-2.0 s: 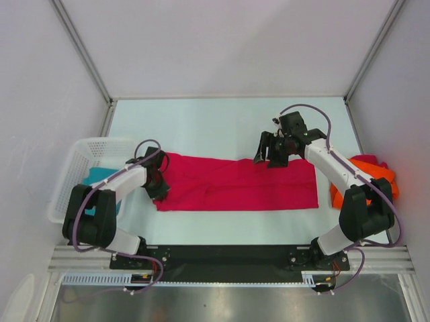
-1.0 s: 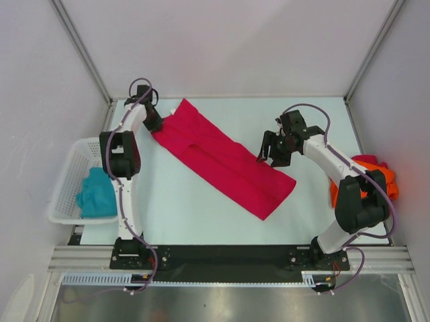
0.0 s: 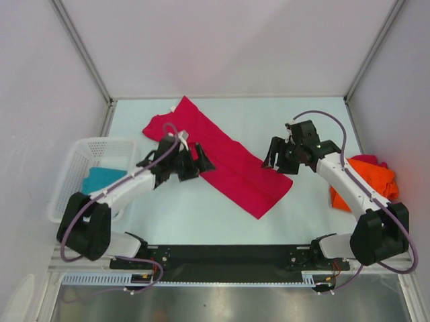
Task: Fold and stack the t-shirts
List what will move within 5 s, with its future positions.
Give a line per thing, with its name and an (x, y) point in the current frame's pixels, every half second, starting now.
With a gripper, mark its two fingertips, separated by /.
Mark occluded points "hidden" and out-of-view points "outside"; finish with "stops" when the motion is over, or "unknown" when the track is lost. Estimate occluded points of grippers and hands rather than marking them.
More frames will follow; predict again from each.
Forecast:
crimson t-shirt: (218, 157) (218, 157) (218, 157) (215, 162) (212, 168) (205, 173) stops
robot's left gripper: (198, 175)/(215, 167) (202, 206)/(219, 198) (230, 204)/(245, 196) (251, 199)/(253, 197) (240, 206)/(240, 206) (205, 219)/(205, 219) (191, 231)/(200, 224) (198, 234)/(216, 225) (200, 235)/(212, 229) (202, 236)/(209, 232) (213, 244)/(213, 244)
robot's right gripper: (263, 167)/(277, 171) (264, 173)/(279, 177) (266, 171)/(282, 174) (273, 169)/(289, 173) (273, 168)/(289, 172) (265, 202)/(280, 206) (249, 216)/(264, 218) (240, 222)/(255, 224) (249, 223)/(249, 223) stops

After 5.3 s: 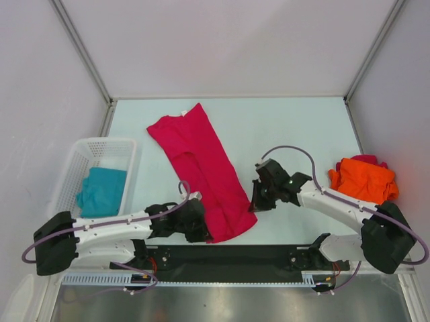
crimson t-shirt: (203, 172) (197, 155) (196, 153) (195, 151) (195, 149) (195, 149) (195, 149) (195, 149) (195, 154) (201, 168) (203, 172)
robot's left gripper: (212, 238)/(212, 238) (199, 200)/(199, 200) (190, 189)/(190, 189) (184, 173)/(184, 173) (177, 173)/(188, 165) (168, 183)/(184, 172) (174, 197)/(190, 188) (190, 183)/(204, 174) (198, 190)/(199, 189) (182, 201)/(185, 199) (171, 200)/(188, 192)
robot's right gripper: (250, 210)/(250, 210) (242, 177)/(242, 177) (230, 156)/(230, 156) (227, 149)/(227, 149) (227, 140)/(231, 141) (239, 157)/(243, 158) (231, 171)/(239, 172) (232, 172)/(239, 173) (238, 173)/(238, 173) (230, 205)/(230, 205) (211, 206)/(220, 204)

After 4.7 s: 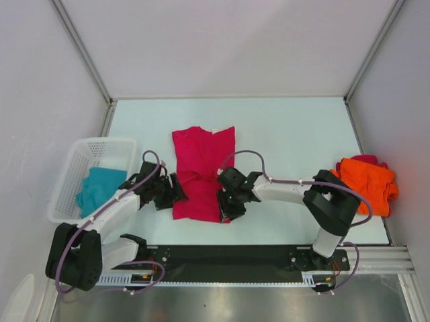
robot's right gripper: (221, 220)/(228, 219) (206, 200)/(214, 198) (197, 206)/(206, 203) (194, 208)/(203, 205) (202, 204)/(209, 202) (202, 188)/(209, 187) (204, 177)/(211, 175) (199, 187)/(207, 184) (200, 189)/(208, 186) (209, 194)/(217, 191) (218, 193)/(225, 191)

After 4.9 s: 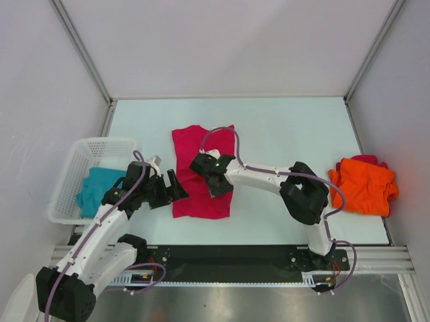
robot's left gripper: (170, 202)/(188, 195) (170, 201)/(188, 195) (170, 202)/(188, 195) (170, 202)/(188, 195) (170, 201)/(187, 195) (170, 202)/(187, 196) (169, 202)/(187, 195) (176, 202)/(193, 195) (180, 190)/(197, 183) (182, 187)/(198, 179) (186, 182)/(188, 181)
robot's right gripper: (218, 194)/(225, 191) (223, 180)/(229, 178) (219, 160)/(226, 158) (213, 169)/(220, 167) (208, 181)/(215, 179) (207, 175)/(213, 173) (209, 155)/(215, 154) (217, 165)/(224, 164) (212, 182)/(219, 180) (240, 188)/(248, 187) (247, 189)/(256, 189)

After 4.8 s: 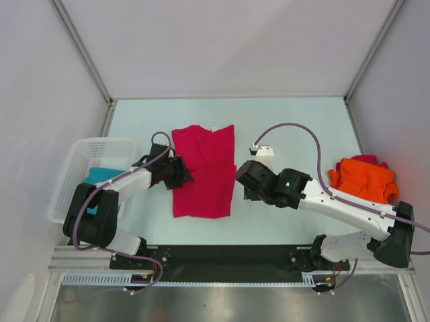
robot's left gripper: (182, 184)/(193, 180) (188, 166)/(188, 166) (182, 164)/(191, 160) (174, 184)/(189, 178) (183, 180)/(185, 179) (183, 168)/(187, 166) (178, 169)/(191, 164) (172, 166)/(186, 161) (173, 195)/(187, 191) (175, 206)/(188, 201) (174, 208)/(188, 203)
robot's right gripper: (247, 189)/(255, 189) (248, 189)/(256, 189) (249, 191)/(258, 191) (244, 195)/(252, 194) (245, 195)/(254, 195) (246, 195)/(255, 195) (247, 196)/(256, 195) (241, 202)/(252, 201) (226, 212)/(237, 210) (219, 219)/(229, 216) (216, 221)/(226, 217)

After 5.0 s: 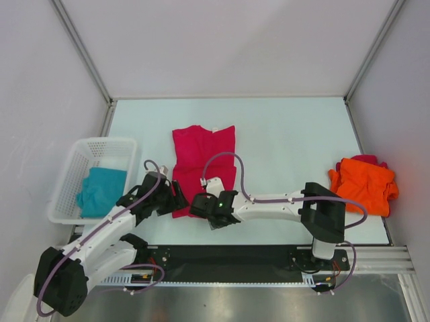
crimson t-shirt: (204, 172) (204, 172) (204, 172) (206, 178) (210, 178) (210, 170) (211, 163) (212, 158) stops
robot's left gripper: (174, 209)/(188, 204) (173, 213)/(188, 208) (179, 211)/(184, 210) (183, 211)/(183, 211) (186, 212)/(186, 212) (185, 163)/(185, 163) (191, 146)/(191, 146) (193, 138)/(193, 137) (179, 142)/(196, 134) (183, 144)/(200, 136) (198, 147)/(212, 136)
robot's right gripper: (217, 221)/(228, 218) (224, 217)/(235, 213) (225, 215)/(229, 214) (227, 217)/(227, 217) (229, 223)/(229, 223) (237, 163)/(237, 163) (239, 147)/(239, 147) (239, 140)/(239, 140) (238, 140)/(248, 139) (225, 141)/(235, 139) (229, 143)/(238, 143)

